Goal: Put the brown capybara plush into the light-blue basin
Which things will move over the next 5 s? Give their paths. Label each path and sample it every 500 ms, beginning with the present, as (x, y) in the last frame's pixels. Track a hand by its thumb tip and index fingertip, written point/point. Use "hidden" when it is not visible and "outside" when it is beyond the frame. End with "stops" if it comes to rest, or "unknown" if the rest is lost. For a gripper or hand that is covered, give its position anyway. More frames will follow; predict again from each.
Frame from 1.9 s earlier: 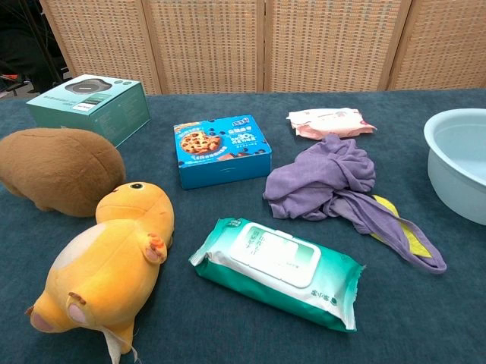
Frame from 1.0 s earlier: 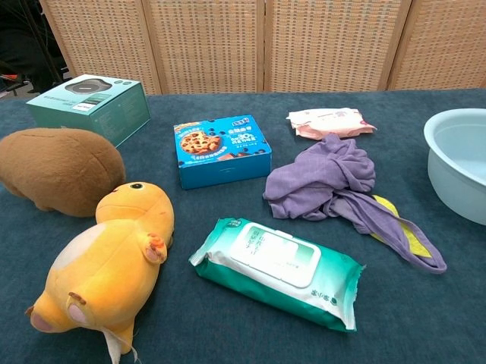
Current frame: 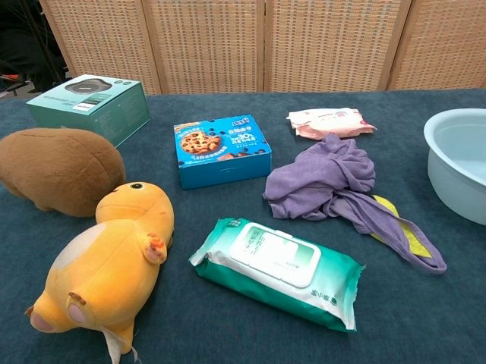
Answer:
brown capybara plush: (60, 171) (60, 171) (61, 172) (64, 171) (65, 169) (77, 129) (128, 78) (240, 79) (300, 124) (313, 141) (313, 139)
left robot hand: outside outside (0, 171)/(62, 128) (9, 174)/(63, 130) (16, 171)/(61, 130) (32, 136)/(67, 89) (79, 88)/(108, 31) (190, 87)/(223, 32) (252, 125)/(289, 77) (263, 157)/(312, 90) (233, 71)/(273, 18)

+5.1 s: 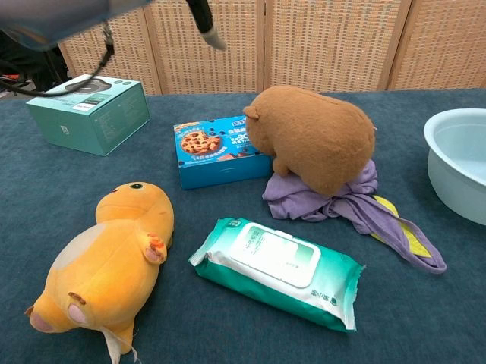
brown capybara plush: (312, 138) (312, 138) (312, 138) (312, 138) (312, 138) (312, 138) (312, 138) (312, 138) (317, 142) (319, 143) (343, 93)
right robot hand: outside outside outside (484, 114)/(453, 61) (377, 120)/(362, 68) (278, 99)/(281, 50) (255, 115)/(260, 68) (266, 125)/(268, 79) (283, 152)/(286, 102) (283, 143)/(290, 100) (304, 97)/(312, 50)

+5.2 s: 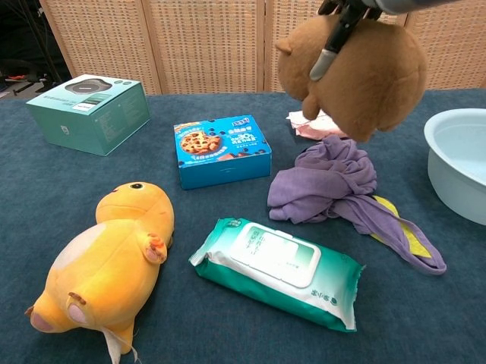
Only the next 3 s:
brown capybara plush: (353, 74) (452, 39) (484, 68) (484, 106) (484, 130) (484, 138) (484, 138)
right robot hand: (313, 79)/(320, 30) (419, 30)/(421, 0) outside outside outside outside outside

